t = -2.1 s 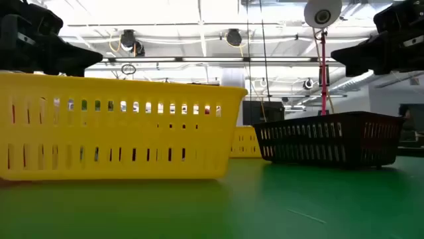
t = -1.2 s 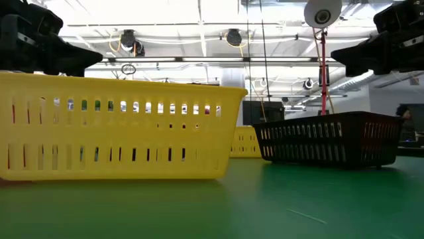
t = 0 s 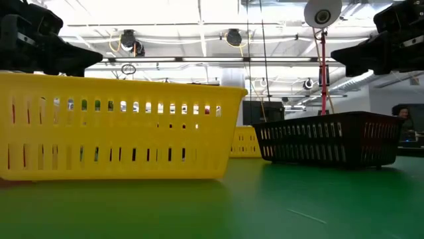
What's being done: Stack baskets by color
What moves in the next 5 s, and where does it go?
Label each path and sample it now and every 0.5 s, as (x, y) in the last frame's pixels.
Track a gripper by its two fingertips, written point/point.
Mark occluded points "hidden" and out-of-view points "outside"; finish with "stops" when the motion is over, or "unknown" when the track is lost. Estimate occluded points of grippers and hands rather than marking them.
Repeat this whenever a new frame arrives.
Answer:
robot's left gripper: (100, 58)/(99, 57) (100, 58)/(99, 57) (100, 58)/(99, 57) (100, 57)/(99, 56) (95, 34)/(93, 33) outside outside outside outside stops
robot's right gripper: (333, 68)/(333, 68) (333, 67)/(333, 67) (333, 67)/(333, 67) (333, 67)/(333, 67) (333, 68)/(333, 68) (333, 68)/(333, 68) (333, 68)/(333, 68) (333, 68)/(333, 68) (334, 27)/(334, 27) outside outside

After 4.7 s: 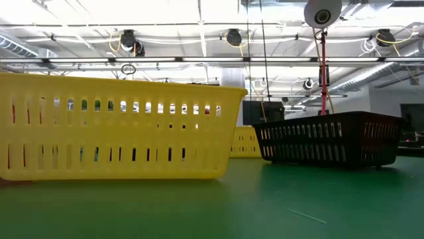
robot's left gripper: outside outside outside outside outside outside (169, 9)/(169, 6) (179, 23)/(179, 21) stops
robot's right gripper: outside outside outside outside outside outside (275, 3)/(275, 3) (262, 46)/(263, 47) (256, 95)/(262, 96) (262, 122)/(271, 121) (261, 133)/(271, 132)

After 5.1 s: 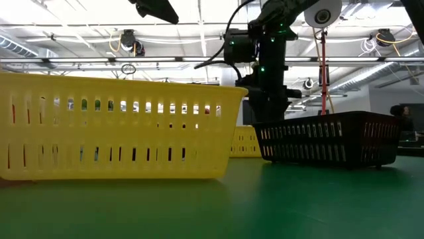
yellow slotted plastic basket: (257, 142) (257, 141) (257, 142) (262, 115) (253, 74) (249, 58) (246, 57) (245, 60) (242, 64) (242, 64) (239, 58)
robot's left gripper: (178, 23)/(178, 20) (181, 19)/(181, 17) (181, 19)/(181, 17) (181, 19)/(181, 17) (187, 16)/(187, 14) (207, 0)/(206, 2) (229, 25)/(226, 34) (228, 46)/(226, 51) (224, 54)/(222, 58) stops
robot's right gripper: (262, 135)/(271, 133) (265, 140)/(269, 139) (262, 139)/(263, 139) (257, 103)/(257, 103) (253, 66)/(253, 66) (250, 59)/(250, 59) (243, 58)/(244, 58) (243, 58)/(244, 58) (242, 58)/(242, 58) (239, 58)/(239, 58) (232, 52)/(235, 58)

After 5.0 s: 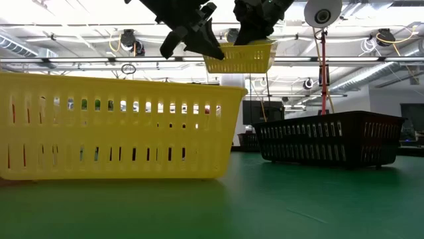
yellow slotted plastic basket: (239, 58) (233, 64) (229, 65) (220, 67) (215, 68) (217, 60) (216, 55) (211, 80) (212, 117) (211, 123) hidden
robot's left gripper: (224, 57)/(224, 57) (220, 63)/(220, 63) (220, 64)/(220, 64) (213, 60)/(213, 61) (207, 67)/(207, 68) (208, 65)/(208, 65) (207, 45)/(207, 45) (204, 76)/(204, 76) (207, 108)/(207, 108) (204, 111)/(204, 111) (204, 121)/(204, 121)
robot's right gripper: (232, 52)/(235, 58) (236, 24)/(242, 33) outside/(280, 10) (282, 22)/(285, 32) (284, 43)/(288, 48) (285, 44)/(287, 48) (285, 44)/(287, 48) (285, 44)/(287, 47) (285, 44)/(287, 48) (285, 45)/(287, 47) (284, 41)/(286, 45)

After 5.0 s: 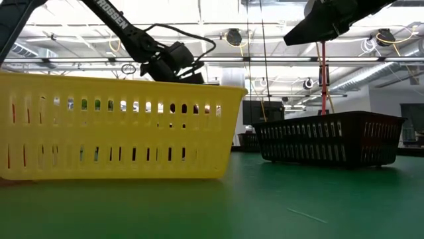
robot's left gripper: (204, 121)/(204, 121) (203, 121)/(202, 122) (203, 118)/(203, 121) (192, 78)/(192, 78) (162, 39)/(162, 39) (143, 18)/(143, 17) (122, 15)/(121, 14) outside outside outside outside
robot's right gripper: (284, 41)/(286, 45) (284, 41)/(286, 45) (283, 41)/(286, 44) (283, 41)/(286, 44) (283, 39)/(285, 43) (282, 33)/(283, 39) (285, 26)/(284, 35) (313, 8)/(308, 21) (326, 16)/(319, 29) (320, 19)/(312, 31) (321, 19)/(312, 31)

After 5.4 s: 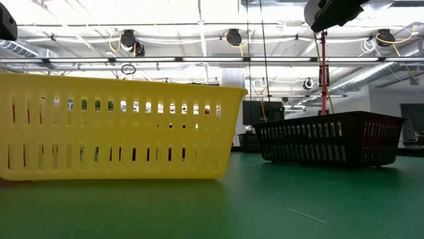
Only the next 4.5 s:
yellow slotted plastic basket: (114, 127) (136, 128) (158, 129) (162, 129) stops
red slotted plastic basket: (10, 135) (21, 93) (32, 50) (83, 45) (143, 50) (169, 62) (167, 74) (160, 80) (158, 92) (158, 110)
robot's left gripper: outside outside outside (62, 3)/(61, 2) (133, 33)/(132, 33) (153, 54)/(153, 54) (158, 66)/(158, 66) (152, 73)/(152, 73) (155, 81)/(155, 81) (151, 105)/(151, 105)
robot's right gripper: (321, 19)/(312, 31) (321, 19)/(312, 31) (320, 21)/(311, 32) (319, 27)/(309, 38) stops

